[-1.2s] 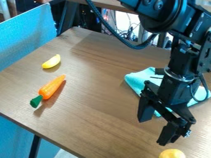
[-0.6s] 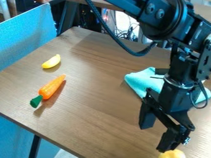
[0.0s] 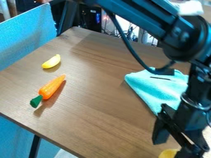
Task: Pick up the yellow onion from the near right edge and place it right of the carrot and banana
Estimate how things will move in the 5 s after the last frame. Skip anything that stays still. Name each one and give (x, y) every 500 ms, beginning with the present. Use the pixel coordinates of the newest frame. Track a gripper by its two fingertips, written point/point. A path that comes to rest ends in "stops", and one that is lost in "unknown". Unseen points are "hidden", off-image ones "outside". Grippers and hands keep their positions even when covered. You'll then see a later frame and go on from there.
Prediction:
yellow onion: (172, 157) (174, 157) (161, 157) (126, 121) (92, 84) (80, 70) (82, 70) (87, 75) (89, 75) stops
black robot gripper: (160, 143)/(180, 157) (167, 155)/(185, 157) (156, 157)/(173, 157) (121, 121)/(137, 124) (86, 84)/(101, 90) (74, 69)/(88, 76) (76, 70)/(90, 75) (80, 75)/(94, 79) (82, 76)/(99, 79) (81, 77)/(99, 79) (68, 75)/(87, 77)

